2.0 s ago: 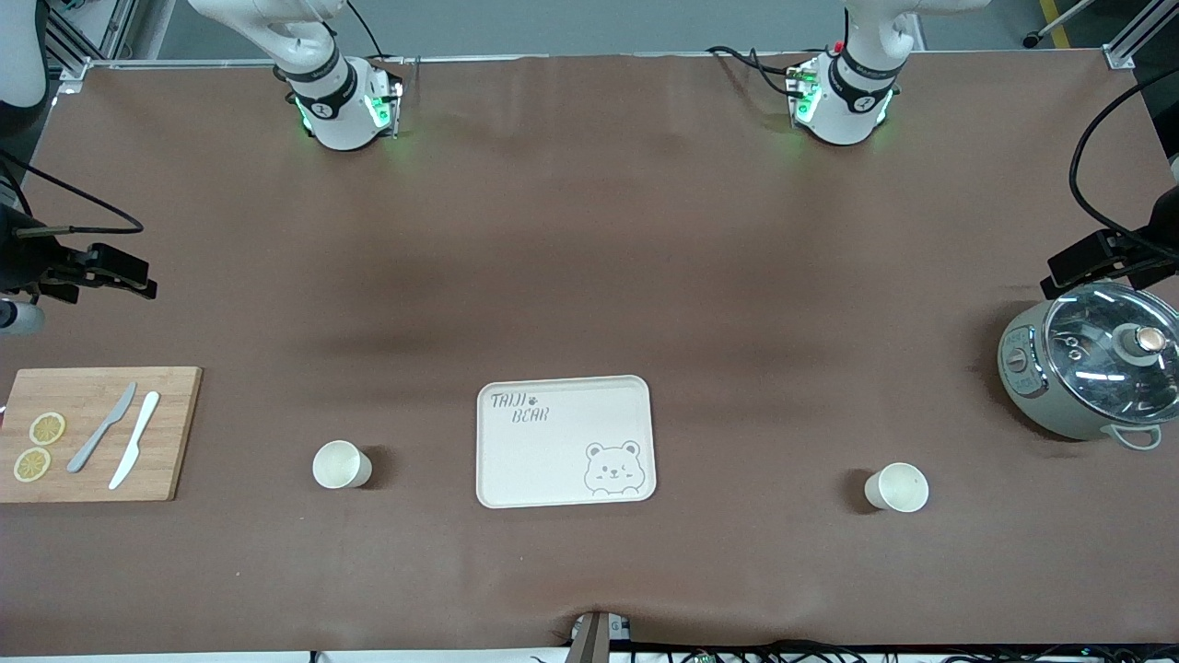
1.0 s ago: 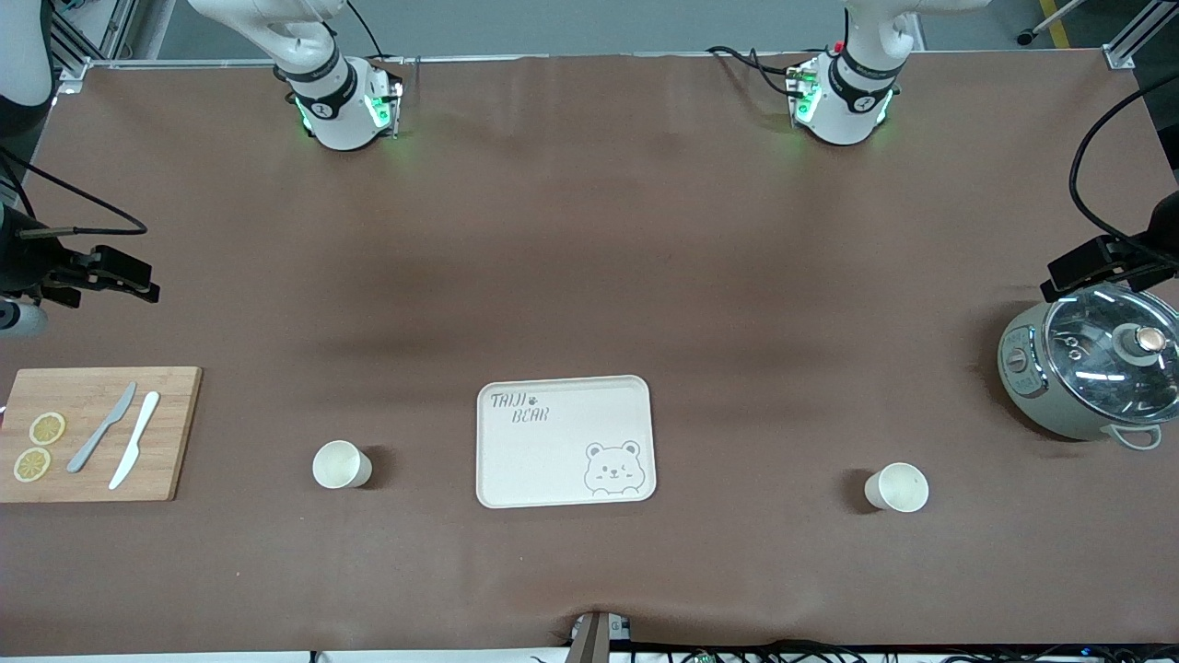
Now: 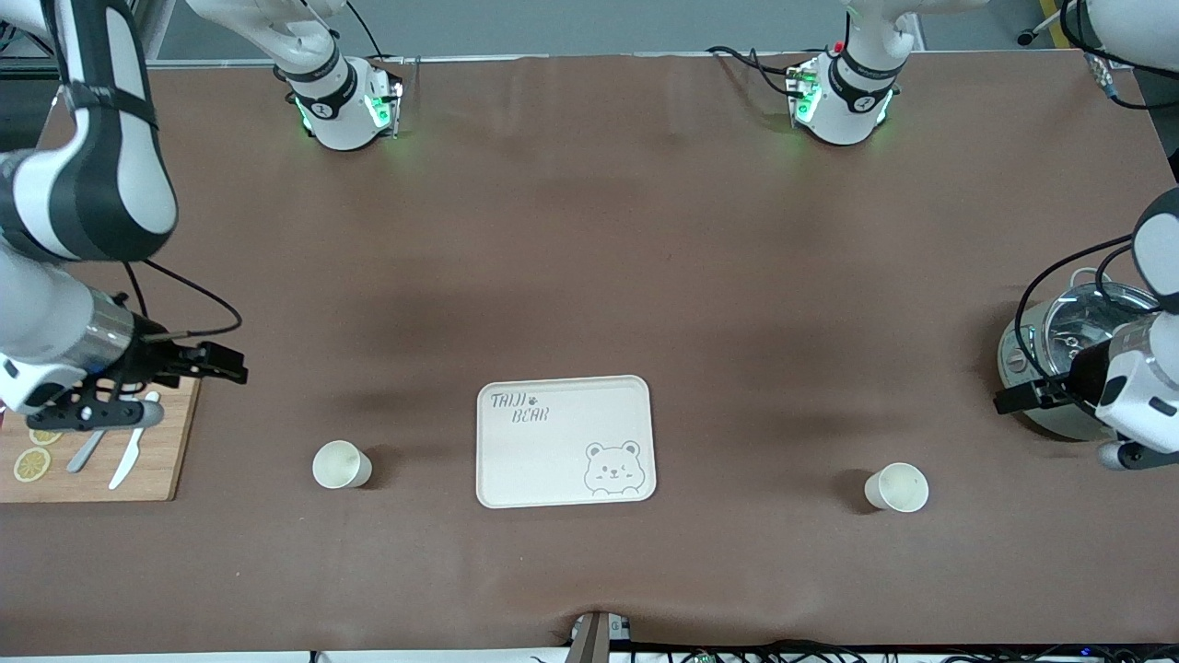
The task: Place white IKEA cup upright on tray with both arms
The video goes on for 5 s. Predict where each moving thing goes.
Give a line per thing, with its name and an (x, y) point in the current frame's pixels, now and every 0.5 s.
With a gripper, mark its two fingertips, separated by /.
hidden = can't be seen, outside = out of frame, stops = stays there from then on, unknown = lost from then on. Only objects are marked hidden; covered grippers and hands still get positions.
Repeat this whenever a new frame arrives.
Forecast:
white cup: (341, 464) (341, 464) (341, 464) (341, 464) (341, 464) (341, 464) (341, 464) (340, 465) (339, 466) (347, 467) (367, 468)
white cup: (897, 488) (897, 488) (897, 488) (897, 488) (897, 488) (896, 489) (898, 492) (888, 490) (839, 477) (773, 464) (715, 452)
robot's left gripper: (1000, 406)/(1065, 394) (969, 455)/(1029, 444) (934, 484)/(990, 474) (910, 491)/(961, 482) (897, 490)/(941, 483) (909, 489)/(915, 487) (916, 495)/(918, 494) (917, 489)/(918, 489) (859, 473)/(861, 473) (779, 453)/(781, 452) (696, 429)/(697, 428)
robot's right gripper: (180, 380)/(242, 376) (223, 421)/(279, 419) (248, 442)/(300, 440) (263, 452)/(315, 449) (279, 462)/(330, 460) (290, 465)/(339, 463) (299, 471)/(348, 468) (312, 472)/(341, 470) (327, 472)/(329, 472) stops

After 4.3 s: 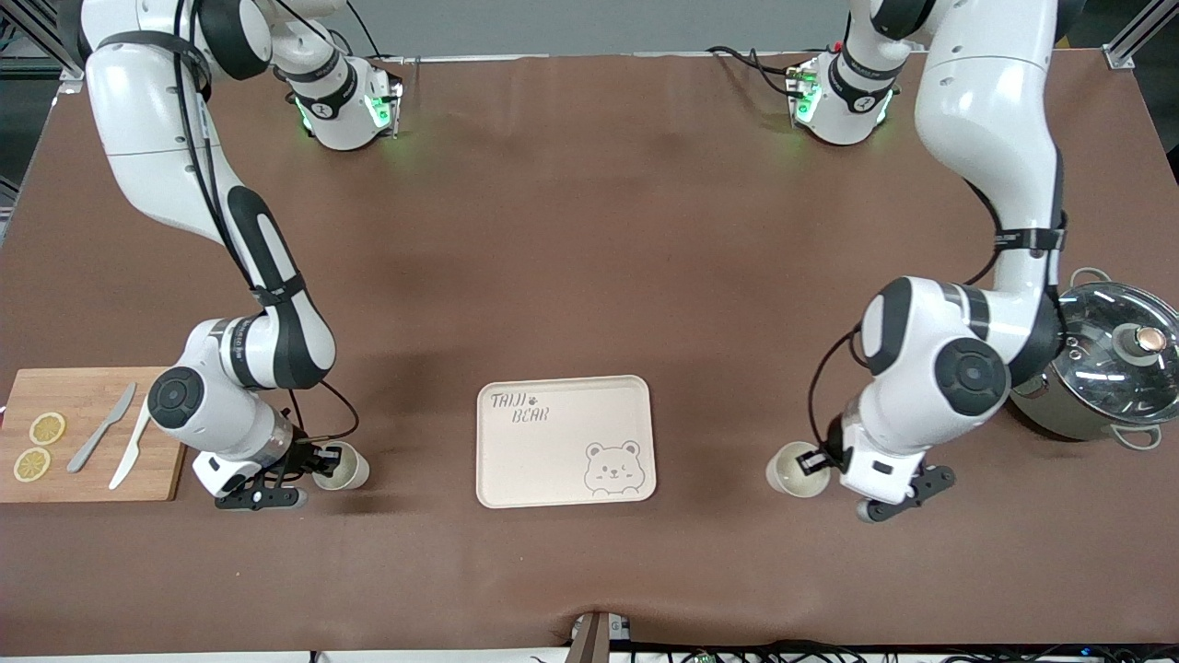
white cup: (339, 466) (358, 467) (378, 469) (403, 467) (461, 454) (489, 452) (514, 449) stops
white cup: (798, 470) (740, 457) (682, 445) (630, 434) (621, 433) stops
robot's left gripper: (814, 463)/(816, 463) (732, 436)/(734, 435) (666, 427)/(668, 426) (642, 426)/(644, 425) (632, 427)/(638, 423) (617, 444)/(653, 422) (658, 457)/(703, 426) (747, 433)/(800, 406) (840, 414)/(902, 391) (929, 382)/(999, 369) (1010, 353)/(1089, 349)
robot's right gripper: (327, 472)/(329, 472) (325, 476)/(327, 476) (331, 472)/(333, 472) (394, 465)/(396, 465) (455, 450)/(457, 450) (502, 446)/(504, 447) (503, 451)/(506, 451) (508, 450)/(509, 450) (507, 450)/(510, 451) (494, 447)/(523, 454) (471, 436)/(521, 449)

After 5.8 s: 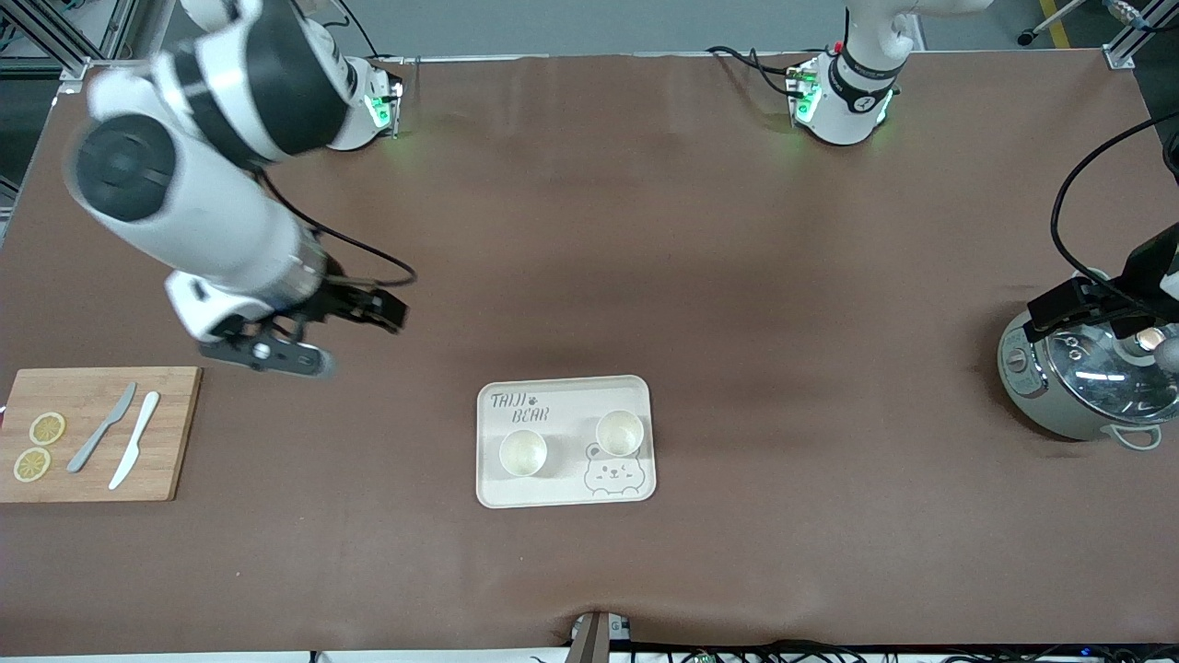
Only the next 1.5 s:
robot's right gripper: (328, 315)/(395, 325) (139, 275)/(210, 276) (69, 285)/(138, 288) (75, 286)/(144, 288)

